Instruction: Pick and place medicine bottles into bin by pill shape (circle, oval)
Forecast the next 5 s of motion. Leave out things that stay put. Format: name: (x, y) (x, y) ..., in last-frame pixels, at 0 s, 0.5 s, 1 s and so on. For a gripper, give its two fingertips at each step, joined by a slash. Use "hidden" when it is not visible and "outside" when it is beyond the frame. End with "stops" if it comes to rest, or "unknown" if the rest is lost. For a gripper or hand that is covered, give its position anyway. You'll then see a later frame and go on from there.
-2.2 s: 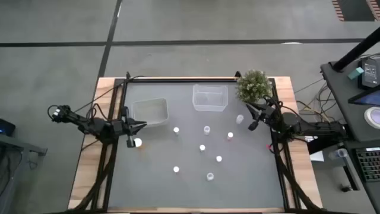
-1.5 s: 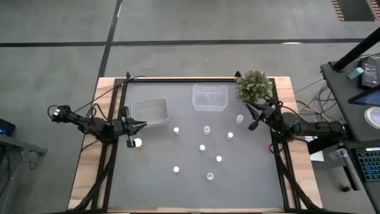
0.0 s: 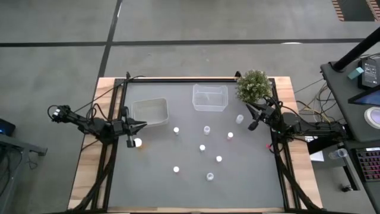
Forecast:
robot's left gripper: (148, 125)/(148, 125) (148, 125)/(148, 125) (148, 125)/(148, 125) (148, 125)/(148, 125) (148, 125)/(148, 125) (147, 124)/(147, 124) (135, 114)/(134, 115) (140, 111)/(140, 112) (162, 112)/(162, 112) (180, 113)/(181, 114) (182, 123)/(182, 124)
robot's right gripper: (244, 107)/(245, 105) (244, 107)/(245, 105) (244, 107)/(245, 105) (244, 107)/(245, 105) (244, 107)/(245, 105) (244, 107)/(245, 105) (245, 104)/(246, 103) (249, 101)/(251, 99) (247, 99)/(248, 97) (241, 102)/(242, 99) (237, 105)/(238, 102)

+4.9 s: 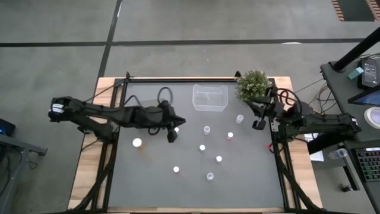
robot's left gripper: (185, 121)/(185, 121) (178, 128)/(179, 133) (177, 125)/(178, 133) (177, 127)/(178, 134) (176, 129)/(176, 132) (173, 127)/(173, 132) (157, 110)/(158, 113) (150, 107)/(152, 110) (153, 108)/(155, 111) (152, 103)/(155, 108) (169, 104)/(170, 110)

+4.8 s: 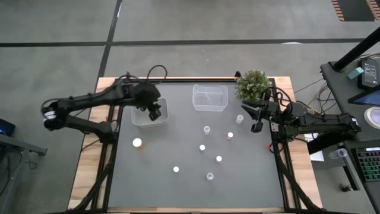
robot's left gripper: (159, 101)/(161, 106) (174, 116)/(174, 123) (177, 132)/(176, 139) (176, 134)/(176, 141) (177, 133)/(176, 140) (177, 133)/(176, 140) (177, 132)/(176, 139) (177, 132)/(176, 139) (176, 130)/(176, 137) stops
robot's right gripper: (235, 108)/(236, 106) (229, 113)/(230, 110) (217, 123)/(217, 121) (208, 129)/(208, 127) (209, 130)/(210, 127) (205, 131)/(210, 124) (203, 133)/(209, 125) (205, 132)/(208, 127) (205, 131)/(208, 126) (200, 115)/(202, 110) (203, 96)/(205, 92)

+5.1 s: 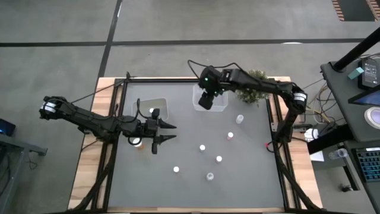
robot's left gripper: (176, 128)/(176, 135) (176, 128)/(176, 135) (176, 128)/(176, 135) (177, 133)/(177, 139) (181, 151)/(181, 156) (176, 169)/(178, 173) (138, 170)/(143, 173) (136, 149)/(142, 153) (132, 144)/(142, 149) (130, 140)/(139, 145) (134, 141)/(142, 146)
robot's right gripper: (203, 96)/(205, 92) (203, 93)/(205, 90) (204, 95)/(207, 90) (200, 99)/(204, 92) (203, 125)/(203, 116) (209, 127)/(209, 118) (213, 128)/(212, 119) stops

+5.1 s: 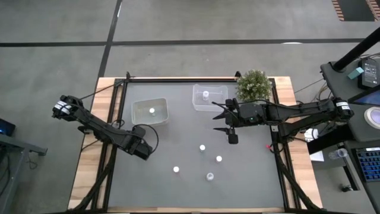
large white bottle cap: hidden hidden hidden hidden hidden (160, 155) (160, 155) hidden hidden (168, 150) (171, 151)
robot's left gripper: (134, 141)/(142, 146) (139, 144)/(143, 148) (163, 144)/(167, 148) (170, 141)/(174, 146) (170, 138)/(175, 145) (169, 135)/(173, 143) (158, 148)/(159, 158) (161, 156)/(161, 164) (161, 159)/(161, 160) (167, 155)/(167, 155) (169, 154)/(169, 154)
robot's right gripper: (213, 129)/(213, 120) (214, 129)/(213, 120) (214, 129)/(213, 121) (214, 129)/(213, 121) (214, 130)/(213, 121) (204, 133)/(205, 125) (199, 136)/(199, 128) (200, 135)/(201, 127) (201, 135)/(201, 128) (198, 137)/(198, 129) (183, 148)/(180, 139)

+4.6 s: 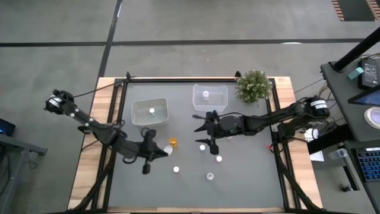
large white bottle cap: (168, 150) (171, 152) (174, 152) (174, 151) (175, 147) (177, 141) (177, 136) (174, 138) (177, 137) (183, 132) (186, 128)
robot's left gripper: (168, 155)/(168, 155) (170, 154)/(170, 154) (172, 156)/(172, 156) (173, 156)/(173, 156) (172, 152)/(172, 155) (168, 136)/(169, 144) (166, 133)/(167, 140) (165, 132)/(167, 139) (169, 133)/(171, 142) (177, 133)/(180, 145) (181, 126)/(187, 137)
robot's right gripper: (194, 141)/(194, 132) (181, 149)/(177, 140) (178, 156)/(173, 150) (176, 153)/(175, 152) (176, 149)/(176, 149) (179, 135)/(179, 135) (176, 133)/(176, 133) (171, 134)/(171, 134) (176, 133)/(176, 133) (184, 128)/(184, 128) (186, 125)/(186, 125)

